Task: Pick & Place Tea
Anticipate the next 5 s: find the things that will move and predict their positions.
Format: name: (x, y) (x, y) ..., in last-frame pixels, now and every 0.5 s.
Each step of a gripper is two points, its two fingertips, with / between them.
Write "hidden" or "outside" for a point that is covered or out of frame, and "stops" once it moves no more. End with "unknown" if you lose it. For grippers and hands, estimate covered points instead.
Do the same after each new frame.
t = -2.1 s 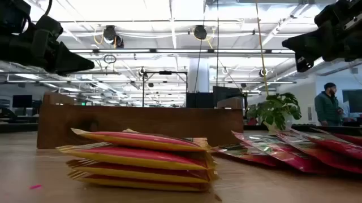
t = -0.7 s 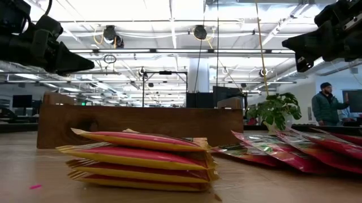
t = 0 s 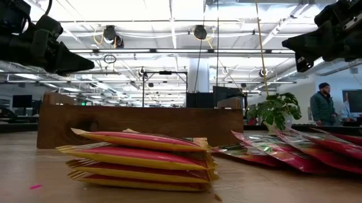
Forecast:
robot's left gripper: (95, 67)/(95, 66) (95, 67)/(95, 66) (95, 67)/(95, 66) (95, 67)/(95, 66) (95, 67)/(95, 66) (96, 63)/(96, 62) (96, 62)/(96, 61) (95, 65)/(96, 64) (95, 65)/(95, 64) (95, 64)/(96, 63) (96, 59)/(95, 57)
robot's right gripper: (285, 53)/(285, 53) (285, 53)/(285, 53) (285, 53)/(285, 53) (285, 53)/(285, 53) (285, 52)/(285, 52) (295, 46)/(295, 46) (328, 60)/(328, 60) outside outside outside outside

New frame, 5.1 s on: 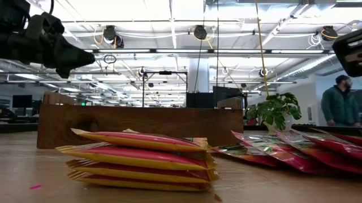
red foil tea packet: (338, 146) (338, 146) (338, 146) (338, 147) (338, 147) (336, 146) (335, 146) (335, 147) (336, 148) (330, 149) (320, 151)
red foil tea packet: (321, 152) (321, 152) (321, 152) (322, 153) (322, 153) (322, 153) (321, 154) (321, 154) (320, 155) (317, 156) (311, 158)
red foil tea packet: (283, 153) (283, 153) (283, 153) (282, 153) (282, 152) (282, 153) (282, 153) (282, 153) (281, 153) (281, 155) (281, 160)
robot's left gripper: (96, 62)/(95, 60) (102, 61)/(101, 59) (104, 63)/(104, 61) (104, 62)/(104, 60) (104, 62)/(104, 60) (117, 49)/(116, 47) (195, 23)/(195, 19) outside outside outside outside
robot's right gripper: outside outside outside outside outside outside/(353, 66) outside outside outside outside outside

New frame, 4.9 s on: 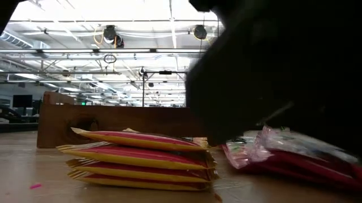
red strawberry tea packet: hidden hidden hidden hidden (355, 85) hidden hidden hidden hidden hidden (300, 5)
red foil tea packet: (318, 149) (328, 156) (327, 156) (325, 156) stops
red foil tea packet: (311, 158) (308, 159) (304, 158) (300, 156) stops
red foil tea packet: (256, 155) (255, 154) (251, 153) (248, 151) stops
yellow and pink tea packet: (137, 157) (137, 157) (137, 157) (140, 157) (145, 158) stops

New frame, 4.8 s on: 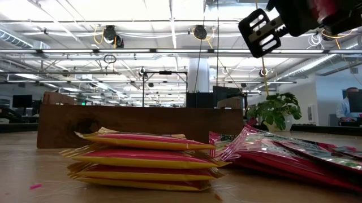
red strawberry tea packet: (324, 7) (266, 2) hidden hidden hidden hidden (350, 3) (351, 5) (322, 9) (271, 16) (222, 21)
robot's left gripper: outside outside outside outside outside outside outside outside (180, 0)/outside (157, 34)/(156, 33) (159, 16)/(154, 10)
robot's right gripper: outside outside outside outside outside outside outside outside (326, 2)/(326, 2) (256, 26)/(256, 26) (200, 35)/(200, 35)

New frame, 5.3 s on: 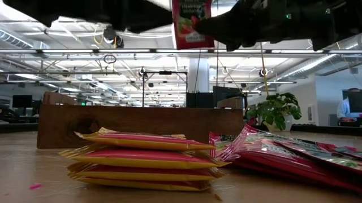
red strawberry tea packet: (193, 24) (192, 30) (190, 37) (188, 43) (186, 48) (184, 53) (186, 54) (195, 61) (200, 87) (204, 102) (205, 106)
robot's left gripper: (175, 14)/(173, 8) (180, 17)/(179, 12) (181, 24)/(181, 24) (178, 36)/(178, 36) (178, 39)/(178, 39) (176, 43)/(176, 43) (177, 39)/(177, 38) (154, 35)/(148, 31) (141, 34)/(130, 32) (141, 34)/(130, 33) (140, 37)/(129, 36)
robot's right gripper: (191, 28)/(191, 28) (189, 29)/(189, 30) (190, 39)/(190, 39) (204, 28)/(204, 31) (184, 27)/(183, 29) (180, 45)/(180, 45) (185, 46)/(185, 46) (192, 53)/(192, 53) (195, 79)/(195, 79) (197, 90)/(197, 90) (200, 94)/(199, 95)

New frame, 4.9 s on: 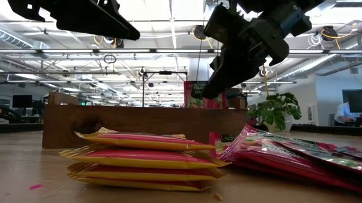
red strawberry tea packet: (205, 104) (203, 114) stops
yellow and pink tea packet: (146, 141) (146, 141) (146, 141) (146, 141) (146, 141) (146, 141) (146, 141) (146, 141) (146, 141) (139, 140) (132, 139)
yellow and pink tea packet: (145, 158) (145, 158) (145, 158) (145, 158) (145, 158) (145, 158) (145, 158) (145, 158) (145, 158) (138, 157) (131, 156)
robot's left gripper: (140, 36)/(129, 35) (139, 38)/(128, 37) (133, 37)/(117, 37) (132, 38)/(116, 38) (130, 42)/(114, 43) (131, 40)/(115, 40) (127, 44)/(110, 45) (121, 45)/(101, 46) (116, 40)/(92, 41) (114, 42)/(89, 42) (114, 43)/(89, 43)
robot's right gripper: (200, 95)/(199, 95) (194, 81)/(191, 83) (231, 12)/(219, 27) (259, 82)/(234, 91) (257, 124)/(234, 126) (225, 62)/(209, 69) (164, 33)/(150, 47) (126, 70)/(113, 77) (122, 96)/(109, 97) (97, 101)/(87, 104) (102, 137)/(93, 136)

